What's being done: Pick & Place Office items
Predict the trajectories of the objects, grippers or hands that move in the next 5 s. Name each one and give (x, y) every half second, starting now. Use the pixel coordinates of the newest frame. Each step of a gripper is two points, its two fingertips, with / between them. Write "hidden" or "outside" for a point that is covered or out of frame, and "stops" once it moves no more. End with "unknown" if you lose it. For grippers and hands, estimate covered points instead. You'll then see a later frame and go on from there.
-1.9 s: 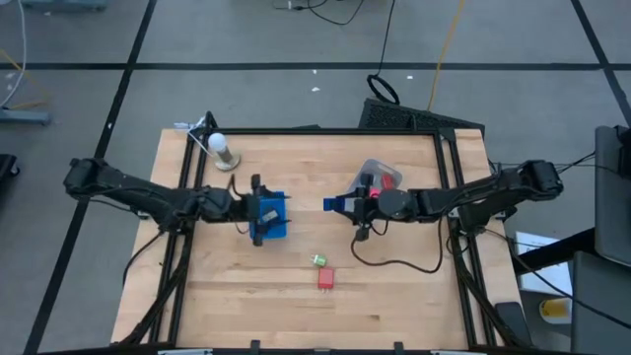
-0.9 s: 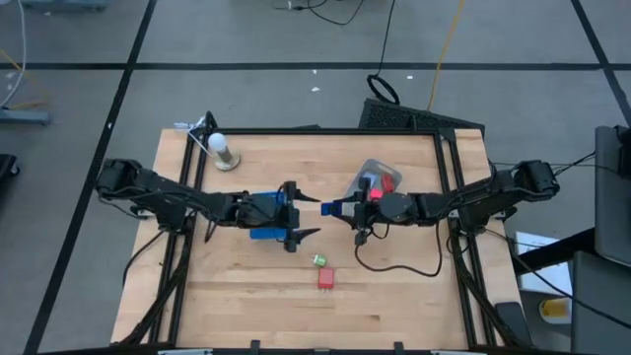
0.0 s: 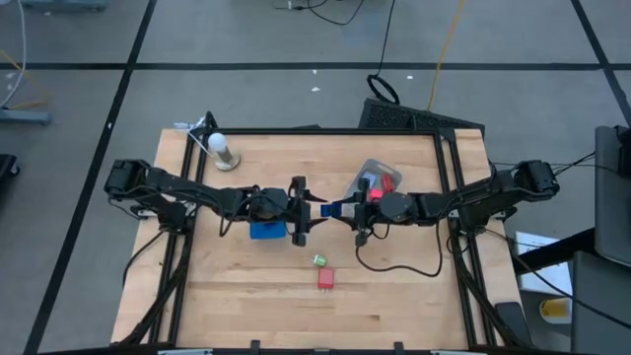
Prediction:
small blue box: (331, 210) (331, 210) (328, 211) (301, 203) (270, 197) (251, 199) (248, 204) (251, 202) (258, 191) (264, 186) (266, 194)
robot's left gripper: (328, 201)/(328, 217) (328, 205)/(328, 216) (325, 205)/(325, 217) (300, 199)/(299, 212) (262, 188)/(263, 201) (242, 191)/(243, 203) (246, 202)/(245, 213) (248, 199)/(248, 210) (239, 176)/(241, 187) (270, 184)/(272, 194) (271, 198)/(272, 208)
robot's right gripper: (332, 212)/(333, 201) (332, 212)/(333, 201) (337, 214)/(339, 196) (345, 215)/(346, 200) (361, 220)/(361, 209) (377, 212)/(377, 211) stops

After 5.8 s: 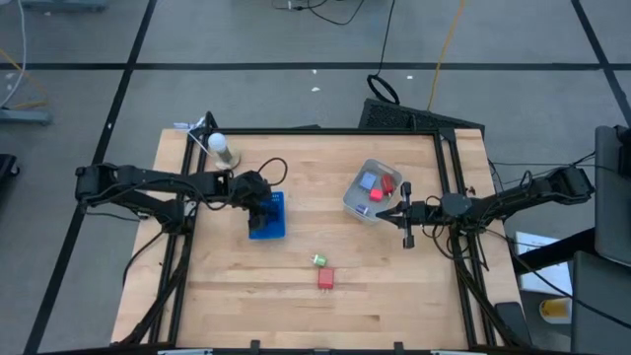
robot's left gripper: (268, 203)/(270, 211) (267, 196)/(268, 213) (256, 189)/(256, 199) (248, 193)/(248, 193) (254, 199)/(254, 199) stops
robot's right gripper: (376, 213)/(376, 213) (376, 213)/(376, 213) (376, 213)/(376, 213) (376, 213)/(376, 213) (375, 214)/(375, 214) (375, 214)/(375, 214) (361, 211)/(361, 211) (342, 228)/(342, 228) (322, 249)/(321, 236) (319, 260)/(318, 245) (317, 267)/(317, 253)

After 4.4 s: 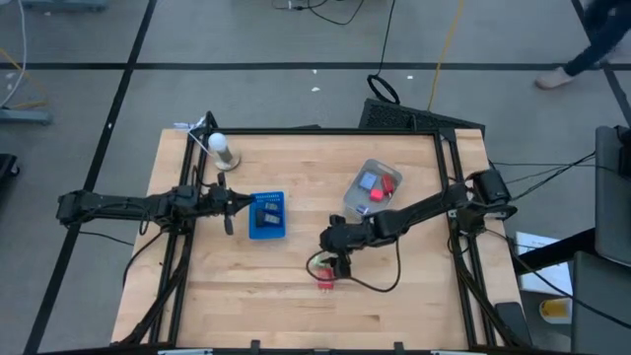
small green adapter: (319, 260) (319, 258) (317, 250) (316, 250) (313, 249) (312, 249) (312, 250) (318, 244) (339, 223) (379, 198) (385, 198)
robot's right gripper: (320, 260)/(320, 244) (317, 268)/(317, 254) (321, 255)/(320, 241) (311, 255)/(312, 242) (311, 252)/(308, 238) (311, 256)/(307, 243) (310, 256)/(307, 245) (310, 252)/(307, 243) (340, 221)/(338, 211) (384, 202)/(383, 192) (387, 200)/(388, 190)

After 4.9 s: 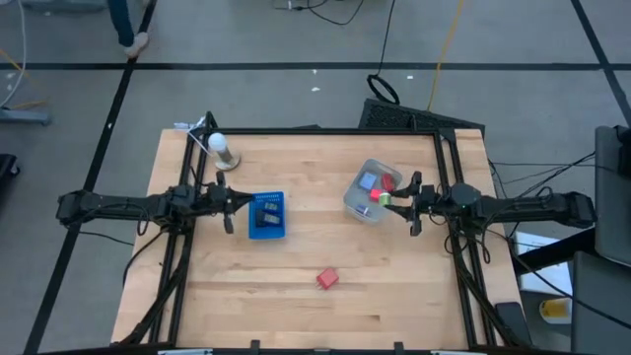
small green adapter: (385, 199) (385, 193) (380, 189) (373, 186) stops
robot's right gripper: (387, 202)/(387, 193) (387, 201)/(387, 192) (376, 186)/(380, 178) (367, 188)/(371, 181) (365, 190)/(373, 175) (373, 193)/(376, 180) (389, 192)/(389, 191) (395, 199)/(395, 199) (394, 205)/(394, 205) (376, 212)/(376, 208) (354, 256)/(348, 234)

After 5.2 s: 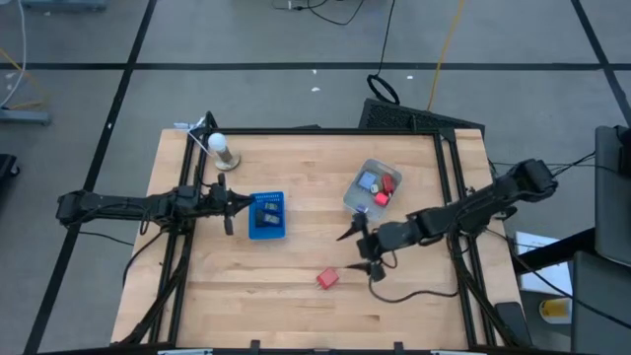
red plug charger: (327, 278) (327, 278) (327, 278) (326, 277) (325, 274) (345, 235) (368, 203) (378, 193) (380, 192) (382, 191) (380, 179)
robot's right gripper: (346, 265)/(338, 240) (336, 290)/(323, 268) (335, 287)/(321, 267) (330, 283)/(319, 268) (329, 280)/(321, 269) (345, 243)/(340, 228) (376, 200)/(376, 186) (380, 196)/(381, 183) (382, 199)/(383, 186) (381, 197)/(383, 184) (379, 185)/(383, 173)

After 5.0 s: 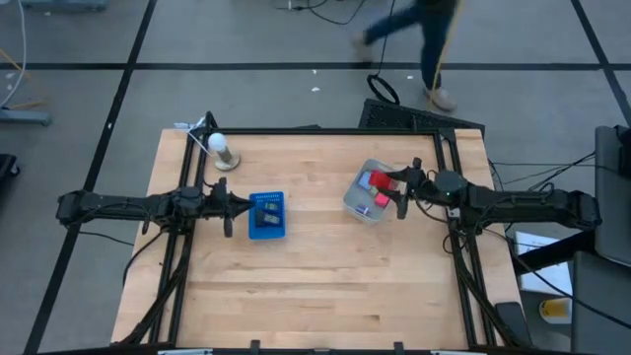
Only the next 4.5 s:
red plug charger: (380, 179) (377, 179) (375, 183) (374, 189) (364, 196) (358, 199) stops
robot's left gripper: (255, 203)/(255, 205) (255, 203)/(255, 205) (255, 204)/(255, 205) (255, 204)/(255, 205) (252, 196)/(252, 197) (248, 186)/(248, 188) (231, 178)/(231, 178) (243, 185)/(243, 185) stops
robot's right gripper: (379, 185)/(383, 173) (374, 183)/(379, 172) (373, 187)/(378, 176) (372, 193)/(378, 179) (371, 190)/(377, 173) (386, 186)/(386, 183) (400, 190)/(400, 190) (398, 197)/(398, 197) stops

